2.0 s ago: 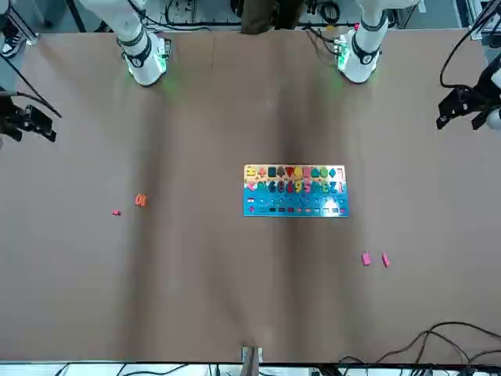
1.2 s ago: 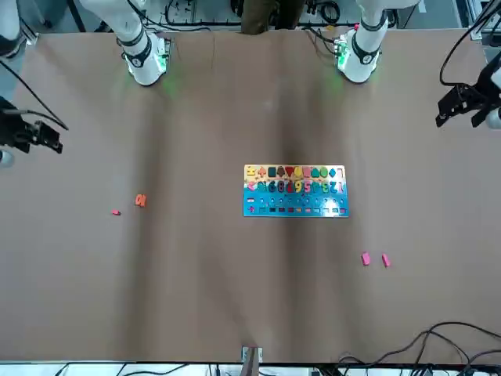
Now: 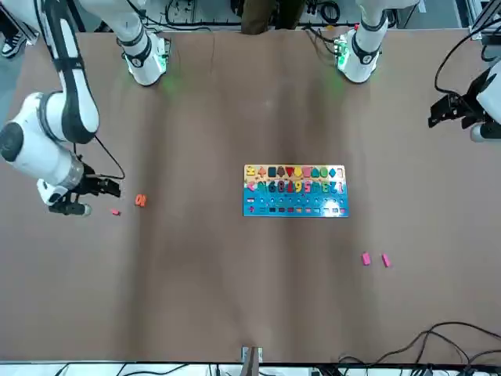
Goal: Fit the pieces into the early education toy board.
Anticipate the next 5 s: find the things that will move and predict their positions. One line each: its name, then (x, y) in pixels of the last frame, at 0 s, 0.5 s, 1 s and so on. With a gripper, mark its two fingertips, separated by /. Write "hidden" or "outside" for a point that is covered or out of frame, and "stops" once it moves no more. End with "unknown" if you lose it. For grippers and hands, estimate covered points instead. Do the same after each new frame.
blue number and shape toy board: (296, 191) (296, 191) (296, 191) (296, 191) (296, 191) (296, 191) (296, 191) (295, 191) (290, 191) (283, 191) (272, 191)
left gripper: (119, 197)/(121, 190) (128, 207)/(129, 199) (132, 211)/(133, 204) (142, 210)/(144, 203) (144, 208)/(146, 201) stops
right gripper: (430, 128)/(428, 120) (431, 146)/(429, 139) (409, 162)/(408, 155) (382, 178)/(379, 171) (362, 196)/(358, 189) (351, 197)/(348, 191) (348, 194)/(344, 188) (344, 193)/(341, 186) (339, 193)/(336, 186) (332, 192)/(329, 186) (321, 192)/(318, 186)

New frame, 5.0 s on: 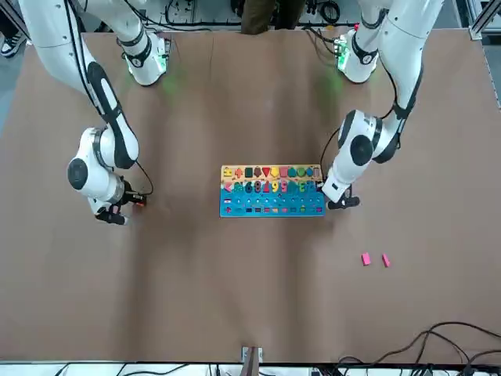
blue number and shape toy board: (272, 191) (261, 191) (255, 190) (248, 190) (242, 191) (238, 192) stops
orange number 10 piece: (141, 201) (140, 201) (140, 201) (140, 201) (138, 202) (140, 202) (155, 200) (176, 195) (191, 194) (196, 195) (197, 194)
left gripper: (145, 204)/(146, 197) (145, 204)/(146, 197) (145, 204)/(146, 197) (145, 204)/(146, 197) (142, 204)/(143, 198) (144, 204)/(145, 198) (160, 201)/(162, 194) (182, 195)/(183, 189) (198, 194)/(199, 188) (202, 196)/(204, 190) (204, 195)/(205, 189)
right gripper: (321, 192)/(318, 186) (310, 190)/(307, 184) (303, 189)/(300, 183) (296, 187)/(293, 181) (289, 188)/(286, 181) (285, 189)/(282, 183) (282, 191)/(279, 185) (287, 194)/(283, 188) (308, 203)/(303, 197) (346, 222)/(341, 215) (383, 243)/(380, 234)

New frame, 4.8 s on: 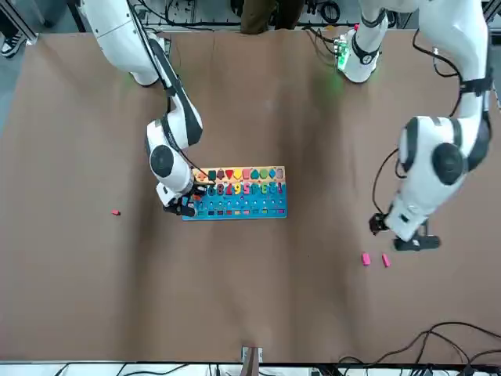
right gripper: (375, 235)/(371, 227) (396, 254)/(393, 245) (393, 261)/(390, 253) (390, 267)/(386, 259) (384, 269)/(381, 261) (380, 269)/(377, 262) stops

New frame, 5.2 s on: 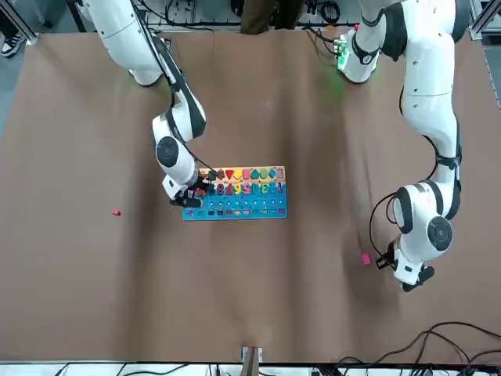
pink number 1 piece: hidden hidden hidden hidden hidden hidden (386, 261) (398, 259) (380, 246) hidden hidden
right gripper: (380, 269)/(377, 262) (381, 269)/(378, 262) (381, 268)/(379, 262) (382, 268)/(379, 261) (382, 267)/(379, 261) (382, 267)/(379, 261) (383, 266)/(380, 260) (395, 261)/(392, 255) (377, 246)/(374, 240) (345, 224)/(342, 218) (313, 202)/(310, 196)

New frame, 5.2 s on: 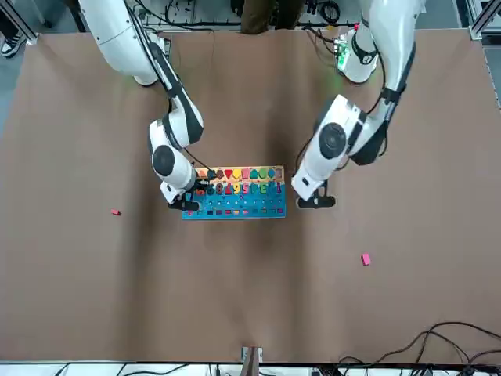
left gripper: (205, 190)/(207, 184) (205, 190)/(207, 184) (205, 190)/(207, 184) (202, 191)/(204, 185) (184, 194)/(185, 187) (137, 203)/(138, 195) (113, 212)/(114, 205) (108, 219)/(109, 212) (111, 223)/(112, 216) (115, 224)/(116, 217) (119, 222)/(121, 214)
right gripper: (300, 193)/(297, 187) (282, 181)/(279, 175) (277, 183)/(274, 176) (276, 186)/(273, 180) (276, 189)/(272, 183) stops

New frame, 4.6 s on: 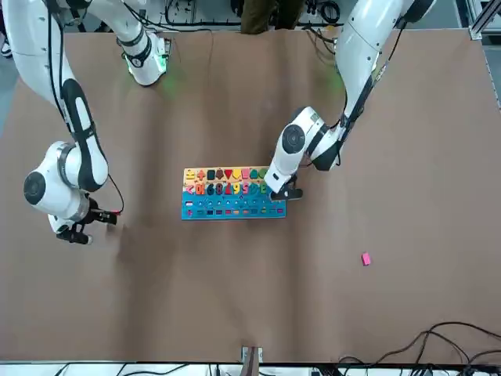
left gripper: (116, 224)/(117, 217) (120, 221)/(121, 214) (121, 217)/(122, 210) (121, 215)/(122, 209) (120, 215)/(121, 209) (119, 215)/(120, 210) (119, 217)/(120, 211) (126, 221)/(127, 215) (150, 215)/(150, 209) (168, 209)/(169, 204) (180, 210)/(181, 204)
right gripper: (276, 190)/(272, 183) (276, 190)/(272, 183) (276, 188)/(273, 180) (297, 199)/(294, 191) (326, 227)/(322, 219) (354, 254)/(351, 247) (367, 269)/(364, 262) (363, 266)/(361, 258) (361, 262)/(359, 254) stops

